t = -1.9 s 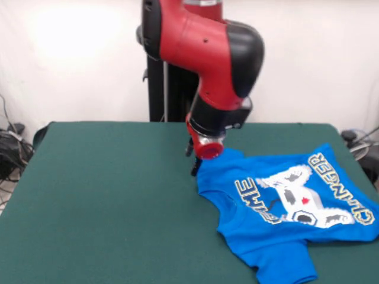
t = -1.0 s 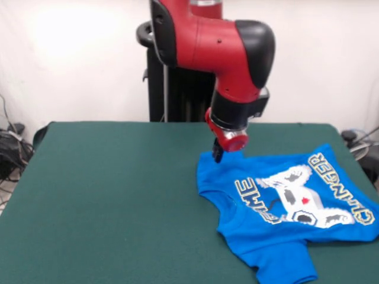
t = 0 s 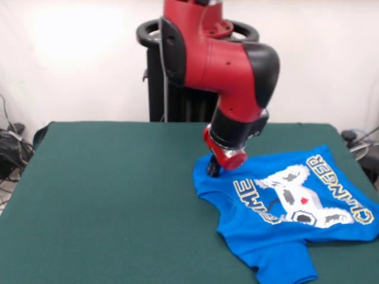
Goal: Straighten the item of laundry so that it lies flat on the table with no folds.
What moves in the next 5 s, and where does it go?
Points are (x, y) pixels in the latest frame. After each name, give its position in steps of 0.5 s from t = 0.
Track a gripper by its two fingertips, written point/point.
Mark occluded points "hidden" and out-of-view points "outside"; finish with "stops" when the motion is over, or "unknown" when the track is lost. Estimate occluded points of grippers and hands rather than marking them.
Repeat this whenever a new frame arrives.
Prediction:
gripper: (211, 174)/(211, 174) (211, 159)/(211, 159) (218, 132)/(218, 132) (219, 130)/(219, 130) (214, 132)/(214, 132) (203, 137)/(203, 137) (216, 157)/(216, 157) (221, 159)/(221, 159) stops

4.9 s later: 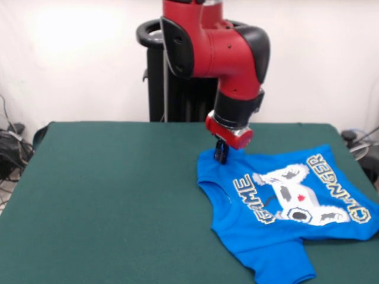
blue printed T-shirt: (281, 203) (280, 203) (271, 199) (252, 190) (235, 180) (222, 171) (209, 164) (204, 162) stops
gripper: (219, 159)/(219, 159) (217, 159)/(217, 159) (215, 159)/(215, 159) (192, 152)/(192, 152) (177, 145)/(177, 145) (167, 139)/(167, 139) (152, 132)/(152, 132) (139, 110)/(139, 110) (138, 113)/(138, 113) (155, 120)/(155, 120) (167, 143)/(167, 143)

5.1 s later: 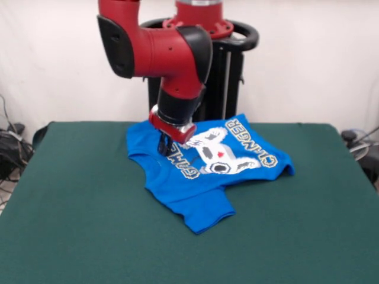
blue printed T-shirt: (204, 162) (204, 162) (204, 162) (204, 162) (204, 162) (204, 162) (204, 162) (204, 162) (203, 162) (202, 164) (186, 177)
gripper: (165, 152)/(165, 152) (164, 152)/(164, 152) (164, 152)/(164, 152) (164, 152)/(164, 152) (153, 140)/(153, 140) (147, 138)/(147, 138) (166, 173)/(166, 173) (174, 197)/(174, 197) (171, 198)/(171, 198) (167, 200)/(167, 200) (143, 210)/(143, 210)

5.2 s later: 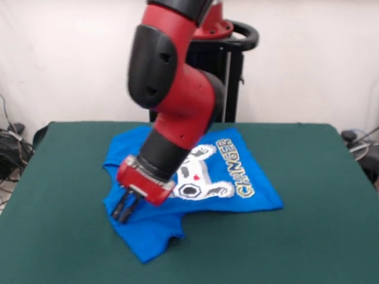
blue printed T-shirt: (178, 182) (164, 187) (158, 187) stops
gripper: (127, 216)/(127, 216) (88, 221)/(88, 221) (83, 191)/(83, 191) (114, 169)/(114, 169) (140, 177)/(140, 177) (125, 179)/(125, 179) (79, 195)/(79, 195) (64, 238)/(64, 238) (79, 234)/(79, 234) (71, 234)/(71, 234) (58, 245)/(58, 245)

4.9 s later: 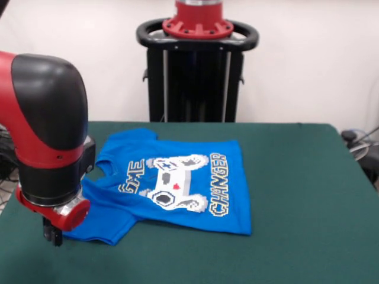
gripper: (61, 242)/(61, 242) (55, 245)/(55, 245) (59, 228)/(59, 228) (79, 211)/(79, 211) (98, 226)/(98, 226) (104, 241)/(104, 241) (104, 242)/(104, 242) (99, 251)/(99, 251) (102, 269)/(102, 269) (106, 220)/(106, 220) (72, 195)/(72, 195)

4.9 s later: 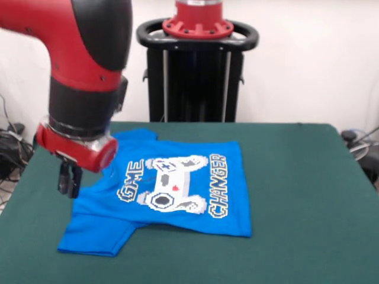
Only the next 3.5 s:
gripper: (82, 198)/(82, 198) (69, 175)/(69, 175) (85, 159)/(85, 159) (66, 161)/(66, 161) (58, 165)/(58, 165) (58, 165)/(58, 165) (26, 167)/(26, 167) (21, 172)/(21, 172)

